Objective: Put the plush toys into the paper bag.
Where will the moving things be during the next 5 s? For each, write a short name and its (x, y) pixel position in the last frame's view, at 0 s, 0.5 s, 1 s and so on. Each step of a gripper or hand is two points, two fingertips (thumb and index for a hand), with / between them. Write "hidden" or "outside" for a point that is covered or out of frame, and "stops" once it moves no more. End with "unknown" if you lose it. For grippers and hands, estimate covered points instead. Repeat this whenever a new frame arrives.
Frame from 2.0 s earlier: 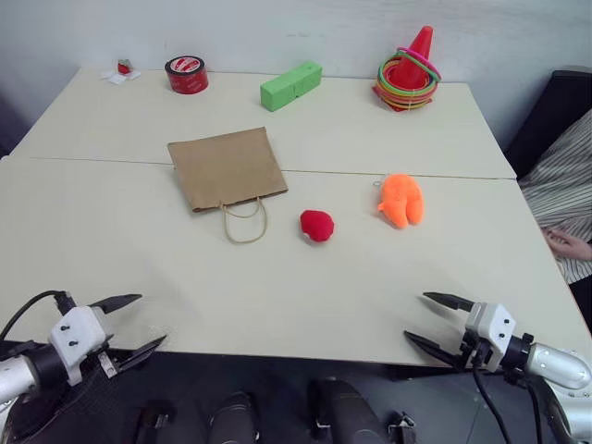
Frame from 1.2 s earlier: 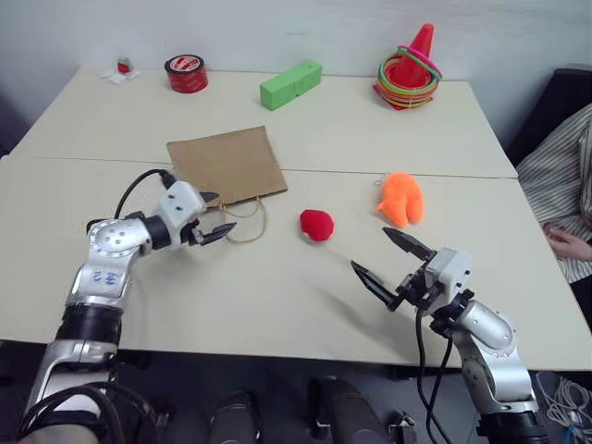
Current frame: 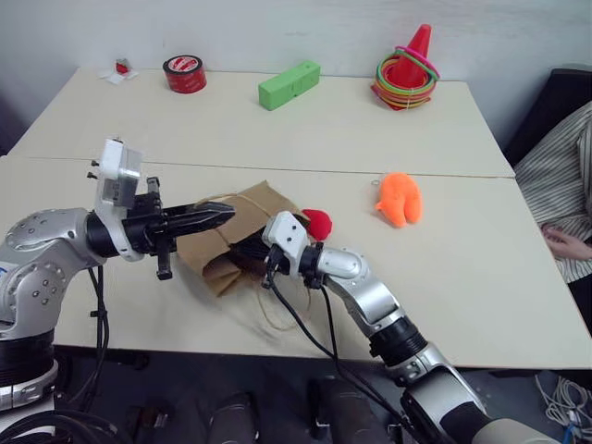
brown paper bag: (239, 239) (235, 238) (241, 232) (246, 233) (244, 234) (241, 235) (240, 234) (238, 232) (226, 241) (227, 239) (215, 241)
orange plush toy: (396, 199) (396, 199) (396, 199) (396, 199) (396, 199) (392, 193) (324, 229) (256, 232) (256, 248) (255, 253) (240, 255)
left gripper: (234, 208)/(235, 213) (206, 166)/(208, 171) (209, 155)/(210, 159) (229, 172)/(230, 175) (232, 182)/(234, 186) (234, 180)/(235, 184) (237, 176)/(238, 179) (244, 178)/(245, 182) (233, 178)/(234, 181) (215, 184)/(216, 188) (196, 177)/(198, 180)
right gripper: (230, 244)/(228, 249) (243, 254)/(242, 259) (269, 255)/(265, 266) (331, 241)/(313, 261) (424, 208)/(387, 228) (398, 190)/(385, 197) (319, 225)/(317, 238) (252, 228)/(249, 234) (252, 222)/(243, 254) (378, 243)/(361, 276) (332, 197)/(312, 229)

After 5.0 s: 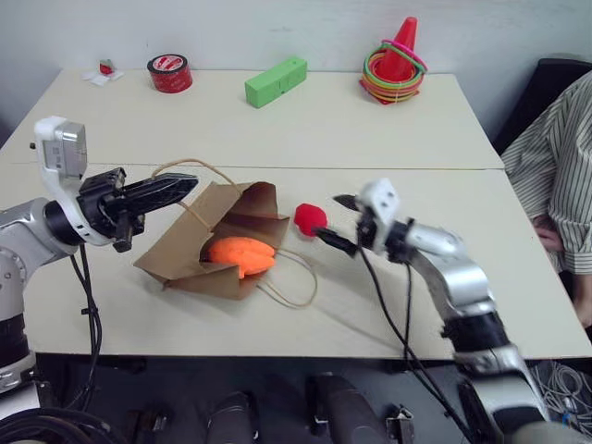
brown paper bag: (215, 241) (208, 240) (202, 240) (196, 240) (188, 241) (189, 240) (216, 231) (257, 216) (269, 210) (273, 209) (286, 213)
orange plush toy: (240, 255) (228, 258) (225, 261) (221, 263) (220, 268) (217, 267) (226, 251) (253, 222) (259, 215) (261, 214) (266, 215)
red plush toy: (311, 219) (316, 218) (286, 222) (257, 225) (233, 232) (228, 234) (248, 228) (279, 215) hidden hidden hidden
left gripper: (196, 177)/(198, 180) (166, 164)/(168, 168) (174, 168)/(176, 173) (182, 173)/(183, 177) (185, 176)/(186, 180) (183, 175)/(185, 179) (185, 165)/(187, 170) (186, 156)/(190, 165) (186, 169)/(197, 190) (178, 216)/(196, 253) (235, 218)/(260, 241)
right gripper: (332, 197)/(312, 229) (317, 212)/(308, 228) (284, 214)/(276, 231) (251, 215)/(244, 234) (251, 224)/(243, 251) (282, 262)/(271, 277) (285, 249)/(282, 254) (333, 200)/(332, 206) (358, 200)/(361, 208) (368, 222)/(358, 264) (347, 238)/(336, 290)
human hand: (536, 228)/(537, 239) (542, 231)/(544, 241) (540, 230)/(542, 240) (538, 229)/(540, 239) (537, 229)/(539, 239) (536, 227)/(538, 238) (537, 228)/(539, 239) outside outside outside (553, 241)/(556, 251)

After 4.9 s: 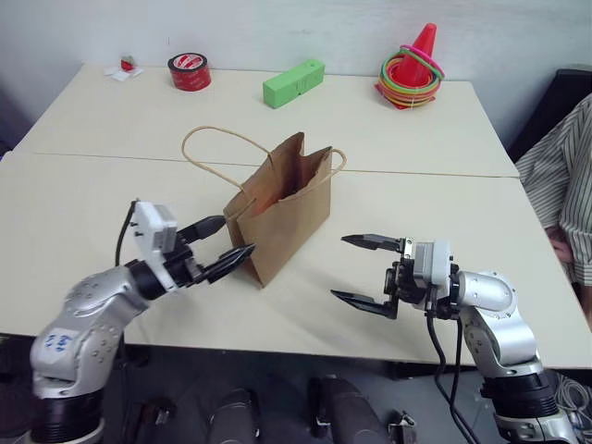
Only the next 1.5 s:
brown paper bag: (279, 210) (312, 224) (317, 253) (316, 254)
left gripper: (227, 218)/(256, 245) (267, 219)/(276, 226) (273, 239)/(278, 244) (228, 221)/(232, 256)
right gripper: (340, 239)/(330, 291) (374, 233)/(357, 284) (408, 247)/(389, 298) (420, 250)/(403, 299)

